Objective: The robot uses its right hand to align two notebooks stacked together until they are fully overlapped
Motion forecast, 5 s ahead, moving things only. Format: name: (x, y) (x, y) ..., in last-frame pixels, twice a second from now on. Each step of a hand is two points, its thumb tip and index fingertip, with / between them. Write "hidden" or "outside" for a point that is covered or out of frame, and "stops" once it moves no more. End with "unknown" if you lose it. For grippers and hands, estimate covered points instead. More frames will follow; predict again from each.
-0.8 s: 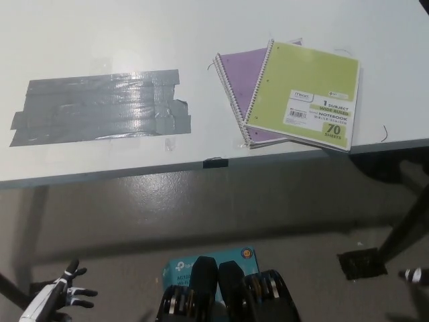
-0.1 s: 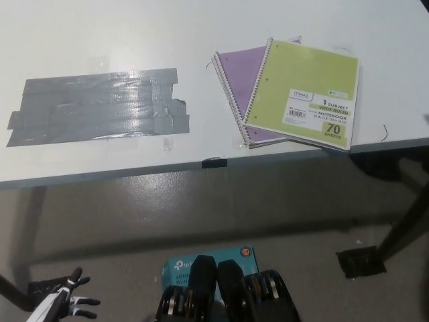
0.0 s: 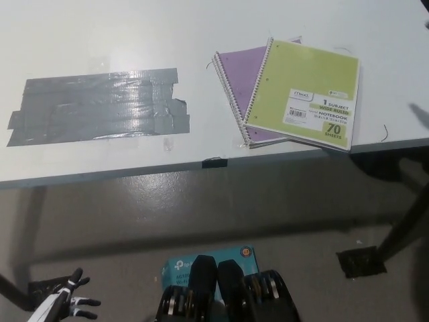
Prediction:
green spiral notebook: (306, 93) (306, 93) (306, 93) (306, 91) (304, 87) (304, 83) (295, 89) (289, 94) stops
left robot hand: (80, 270)/(90, 280) (84, 270)/(92, 278) (95, 272)/(103, 281) (107, 273)/(114, 281) (112, 270)/(117, 276) (114, 267)/(118, 272) (113, 265)/(119, 270) (111, 264)/(117, 268) (112, 262)/(120, 267) (114, 261)/(122, 265) (115, 259)/(124, 264)
right robot hand: (426, 26)/(428, 0) (363, 38)/(390, 0) (318, 79)/(340, 24) (304, 111)/(323, 53) (301, 116)/(311, 76) (304, 113)/(307, 92) (298, 127)/(298, 101) (305, 131)/(296, 106) (310, 130)/(297, 104) (316, 129)/(300, 103) (323, 129)/(303, 103)

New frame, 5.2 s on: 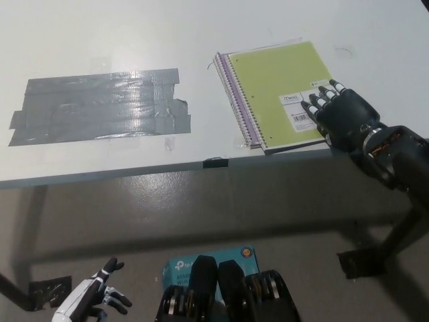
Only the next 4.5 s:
green spiral notebook: (289, 93) (283, 93) (284, 91) (282, 91) (280, 91) (275, 91) (276, 90) (277, 89) (286, 89) (284, 90)
left robot hand: (115, 259)/(124, 264) (117, 259)/(126, 264) (119, 261)/(127, 266) (122, 262)/(131, 268) (124, 263)/(134, 269) (125, 263)/(136, 270) (126, 265)/(138, 274) (128, 279)/(141, 292) (129, 294)/(143, 308) (129, 299)/(142, 312)
right robot hand: (323, 129)/(302, 103) (315, 128)/(296, 102) (314, 127)/(296, 101) (311, 126)/(294, 100) (308, 125)/(292, 100) (303, 125)/(288, 100) (301, 124)/(289, 99) (293, 91)/(277, 63) (302, 16)/(290, 10) (390, 16)/(402, 0)

